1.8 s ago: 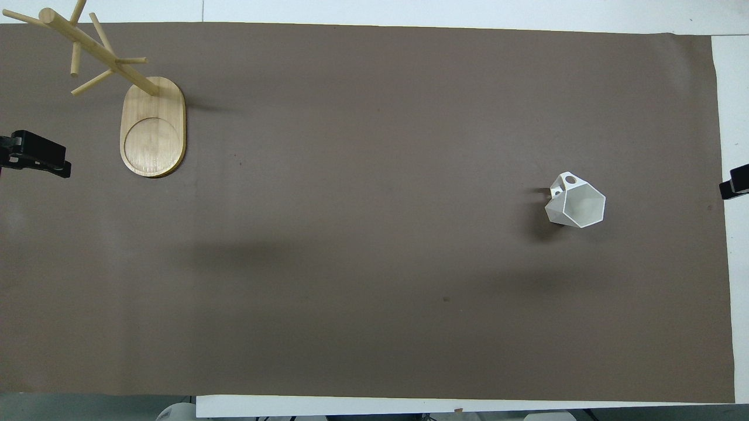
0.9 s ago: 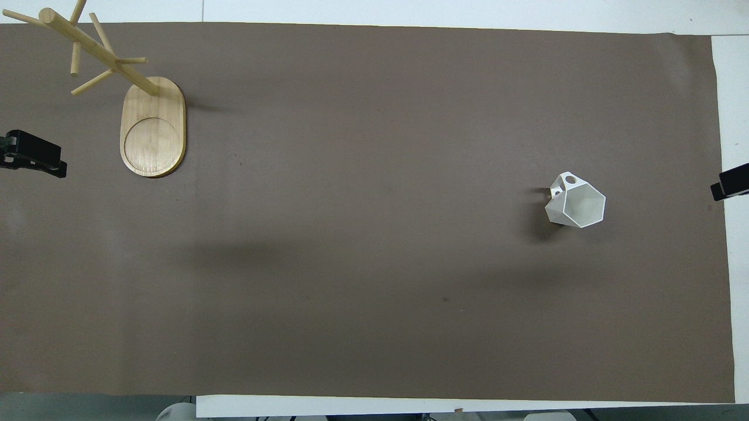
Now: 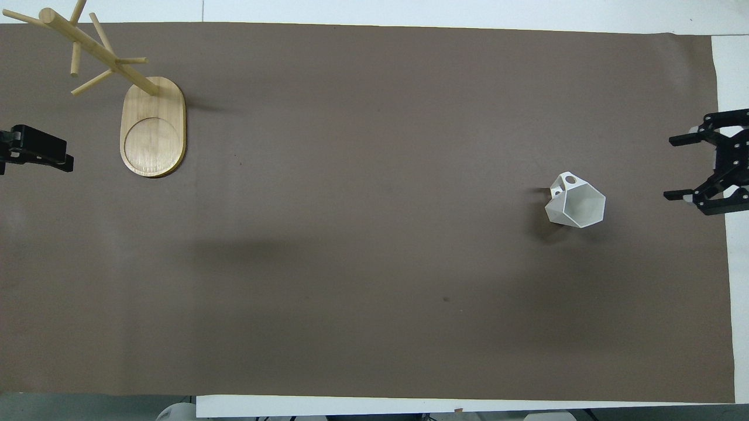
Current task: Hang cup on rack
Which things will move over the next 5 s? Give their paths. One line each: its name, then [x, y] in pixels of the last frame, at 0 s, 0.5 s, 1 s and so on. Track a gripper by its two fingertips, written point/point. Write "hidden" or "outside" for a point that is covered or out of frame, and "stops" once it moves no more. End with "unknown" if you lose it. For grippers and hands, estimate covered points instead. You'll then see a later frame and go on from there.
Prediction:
white faceted cup: [576, 201] [576, 201] [576, 201] [573, 199] [569, 199] [522, 164] [397, 136] [324, 144] [293, 152] stops
robot's left gripper: [64, 163]/outside [62, 163]/outside [62, 163]/outside [62, 163]/outside [62, 163]/outside [62, 163]/outside [68, 150]/[3, 154] [198, 143]/[139, 148] [256, 150]/[200, 155] [268, 152]/[213, 158] [293, 154]/[243, 167]
robot's right gripper: [672, 142]/[667, 192] [619, 168]/[621, 213] [582, 182]/[586, 224] [558, 182]/[564, 223] [551, 187]/[557, 226] [507, 157]/[512, 193] [382, 122]/[381, 160] [299, 142]/[292, 182] stops

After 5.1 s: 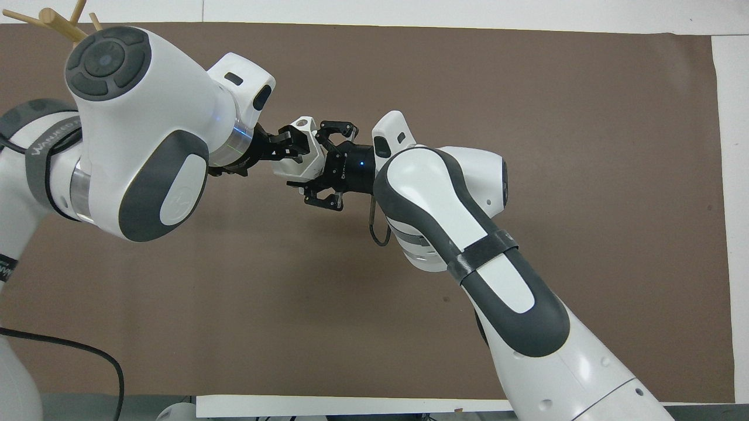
white faceted cup: [297, 150] [297, 150] [297, 150] [298, 149] [296, 150] [291, 149] [275, 146] [244, 133] [223, 100] [213, 97] [171, 91]
robot's left gripper: [295, 155]/[245, 168] [284, 146]/[237, 165] [288, 145]/[245, 166] [284, 153]/[266, 165] [278, 158]/[275, 160] [268, 156]/[266, 157] [248, 149]/[245, 149] [224, 139]/[221, 140] [192, 100]/[190, 100] [193, 100]/[191, 101] [146, 100]/[144, 101]
robot's right gripper: [298, 141]/[289, 181] [298, 141]/[289, 181] [298, 141]/[290, 180] [299, 140]/[291, 179] [298, 141]/[290, 180] [308, 132]/[297, 180] [428, 110]/[427, 159] [612, 120]/[609, 169] [716, 128]/[678, 168] outside/[693, 194] outside/[699, 199]

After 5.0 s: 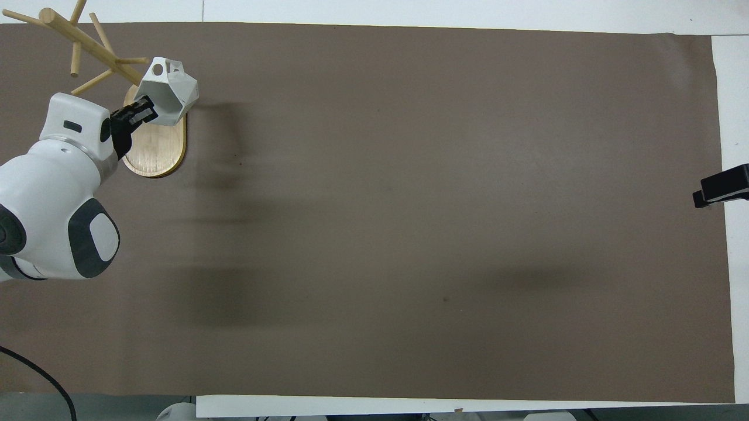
white faceted cup: [167, 90] [159, 82] [161, 83] [151, 77] [139, 77] [146, 68] [143, 84] stops
robot's left gripper: [144, 100]/[142, 101] [139, 95]/[138, 97] [143, 97]/[141, 99] [132, 91]/[131, 93] [118, 91]/[117, 93] [115, 68]/[91, 90] [103, 103]/[67, 130] [79, 152]/[25, 170] [53, 171]/outside [39, 177]/outside [41, 177]/outside

